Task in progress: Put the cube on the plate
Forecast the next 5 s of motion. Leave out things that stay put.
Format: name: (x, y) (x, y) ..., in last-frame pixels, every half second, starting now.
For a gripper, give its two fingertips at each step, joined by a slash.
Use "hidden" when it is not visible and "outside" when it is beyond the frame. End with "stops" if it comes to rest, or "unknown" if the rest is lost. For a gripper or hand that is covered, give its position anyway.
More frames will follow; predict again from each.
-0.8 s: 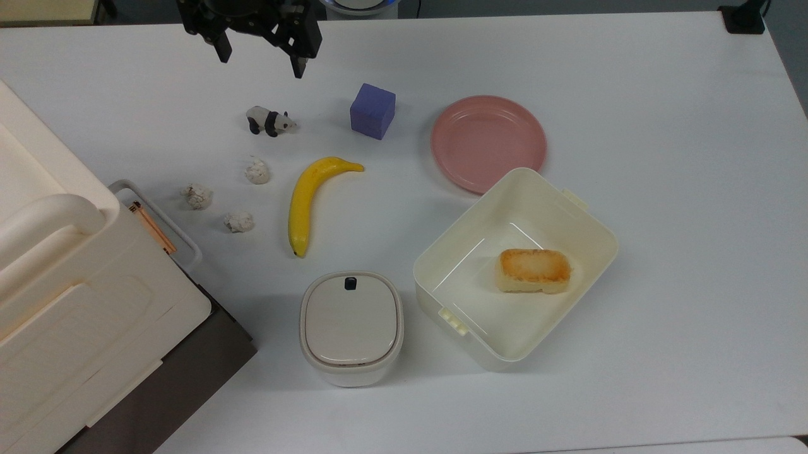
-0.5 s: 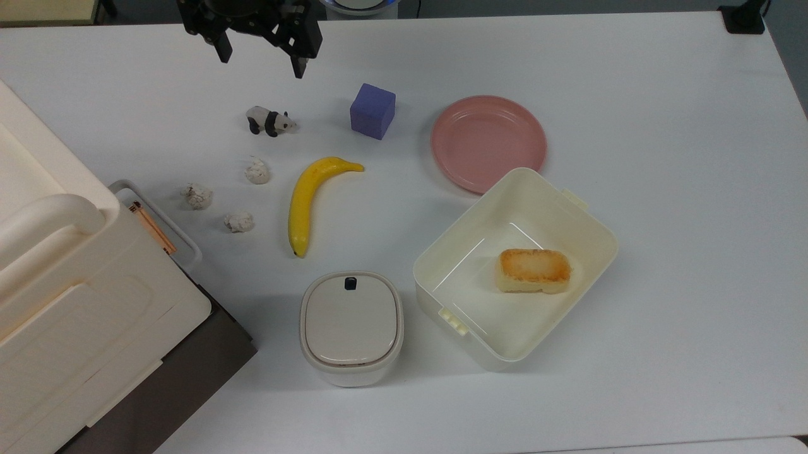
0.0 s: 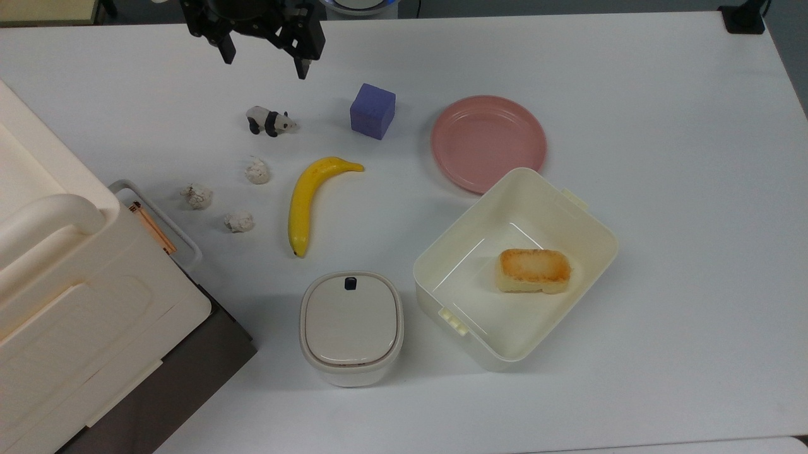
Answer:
gripper: (233, 59)/(299, 71) (239, 61)/(305, 73) (239, 61)/(305, 72) (220, 41)/(287, 52) (210, 34)/(277, 45) (203, 3)/(271, 12) (245, 26)/(309, 32) (318, 40)/(377, 46) (339, 73)/(392, 83) (343, 94)/(393, 104) (354, 117)/(399, 127)

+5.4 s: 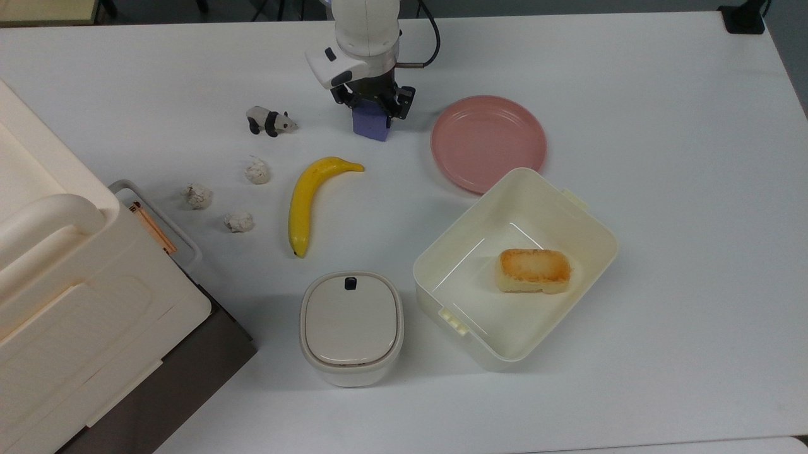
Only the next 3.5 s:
purple cube: (372, 113) (383, 112) (465, 127) (476, 145) (475, 153) stops
gripper: (363, 123)/(392, 129) (371, 117)/(402, 124) (454, 132)/(485, 140) (468, 133)/(519, 144) (450, 93)/(506, 107) (316, 22)/(382, 29) (239, 16)/(307, 19) (242, 35)/(312, 38)

